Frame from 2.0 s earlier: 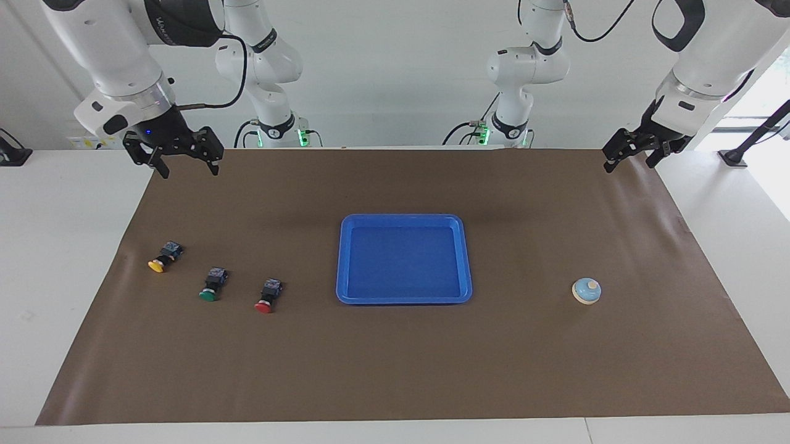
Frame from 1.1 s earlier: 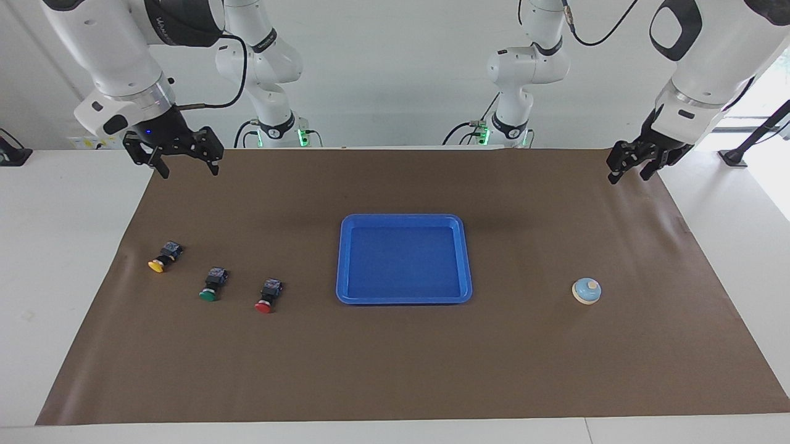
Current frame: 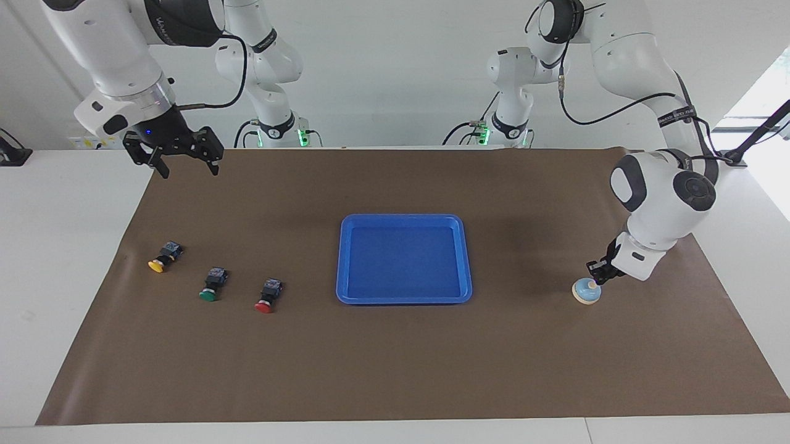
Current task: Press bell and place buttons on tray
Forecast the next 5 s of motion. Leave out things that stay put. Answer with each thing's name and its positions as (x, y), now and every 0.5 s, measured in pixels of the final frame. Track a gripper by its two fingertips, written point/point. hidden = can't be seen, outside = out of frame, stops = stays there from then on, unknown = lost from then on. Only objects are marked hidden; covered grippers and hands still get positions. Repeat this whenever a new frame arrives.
red push button: (268, 295) (268, 295) (268, 295) (268, 295) (268, 295) (268, 295) (268, 295) (268, 295) (268, 295) (271, 293) (309, 270)
robot's left gripper: (602, 281)/(603, 281) (595, 284)/(596, 284) (609, 266)/(614, 266) (620, 189)/(656, 184) (613, 161)/(652, 155) (608, 161)/(646, 156) stops
robot's right gripper: (167, 174)/(213, 171) (167, 174)/(213, 171) (162, 173)/(208, 171) (165, 173)/(211, 170) (182, 193)/(225, 194) (225, 243)/(263, 247) (244, 274)/(278, 279) (249, 289)/(282, 293) (259, 292)/(282, 296) (262, 292)/(276, 294) (305, 262)/(321, 264)

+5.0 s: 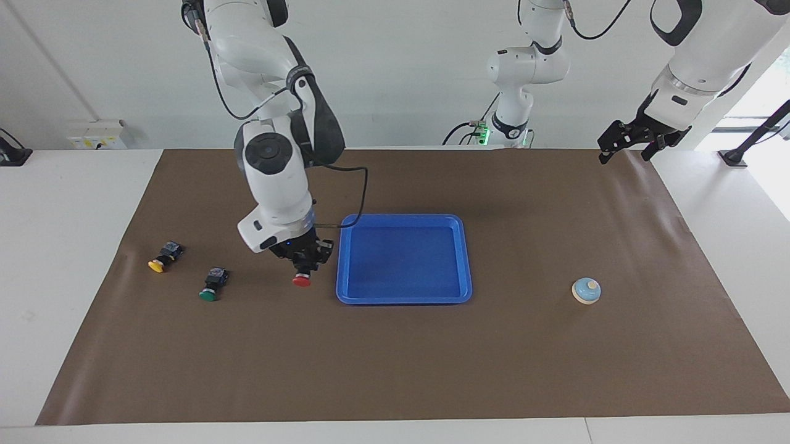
red push button: (304, 271) (360, 258) stops
green push button: (212, 284) (212, 284) (212, 284) (212, 284) (212, 284) (212, 284) (212, 284) (212, 284) (212, 284) (238, 279) (297, 269)
robot's right gripper: (297, 265)/(314, 267) (352, 254)/(368, 255) (358, 259)/(372, 260) (350, 255)/(378, 258) (277, 244)/(313, 254) (178, 259)/(213, 267) (183, 279)/(217, 286) (197, 290)/(228, 296) (207, 291)/(220, 294) (211, 287)/(223, 289) (264, 276)/(277, 279)

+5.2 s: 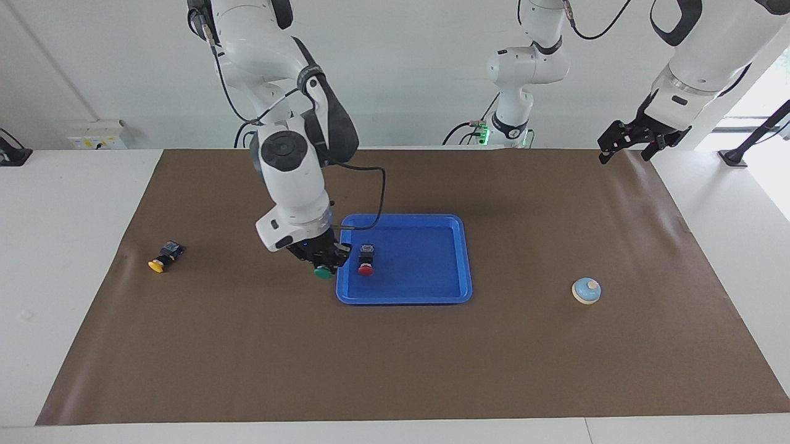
green push button: (326, 264) (382, 254) (401, 250) stops
robot's right gripper: (319, 268)/(331, 271) (393, 254)/(405, 255) (393, 259)/(404, 260) (386, 253)/(412, 256) (332, 249)/(366, 260) (206, 254)/(241, 265) (155, 251)/(188, 261) (150, 247)/(180, 257) (152, 249)/(180, 258) (156, 253)/(176, 259) (166, 257)/(179, 260)

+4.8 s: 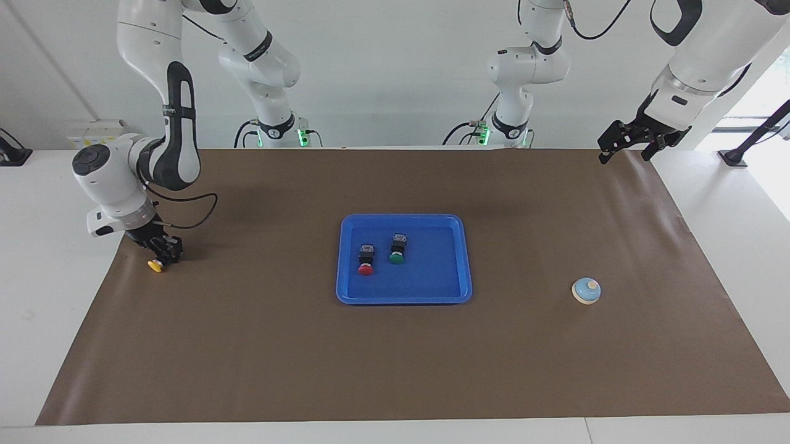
yellow push button: (163, 257) (181, 261) (249, 255) (385, 242) (427, 251) stops
robot's left gripper: (607, 159)/(646, 155) (607, 159)/(646, 155) (607, 159)/(646, 155) (607, 159)/(646, 155) (607, 159)/(646, 155) (607, 159)/(646, 155) (607, 159)/(646, 155) (607, 159)/(646, 155) (607, 159)/(646, 155) (607, 159)/(646, 155) (615, 178)/(635, 176)
robot's right gripper: (162, 256)/(175, 259) (182, 257)/(197, 260) (288, 243)/(304, 246) (384, 239)/(399, 239) (422, 250)/(436, 248) (423, 260)/(437, 257) (410, 250)/(441, 246) (330, 244)/(370, 247) (238, 233)/(281, 235) (165, 209)/(211, 207) (156, 165)/(201, 165)

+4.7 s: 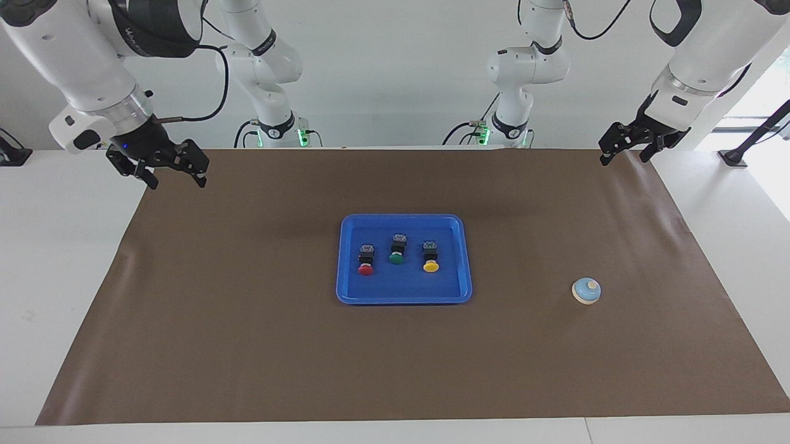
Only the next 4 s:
robot's left gripper: (608, 160)/(645, 157) (620, 206)/(623, 206) (605, 266)/(605, 266) (597, 279)/(597, 279) (596, 284)/(597, 284) (598, 278)/(599, 278) (624, 218)/(644, 215) (619, 167)/(658, 163) (609, 165)/(647, 161)
robot's right gripper: (156, 185)/(201, 183) (159, 166)/(204, 166) stops

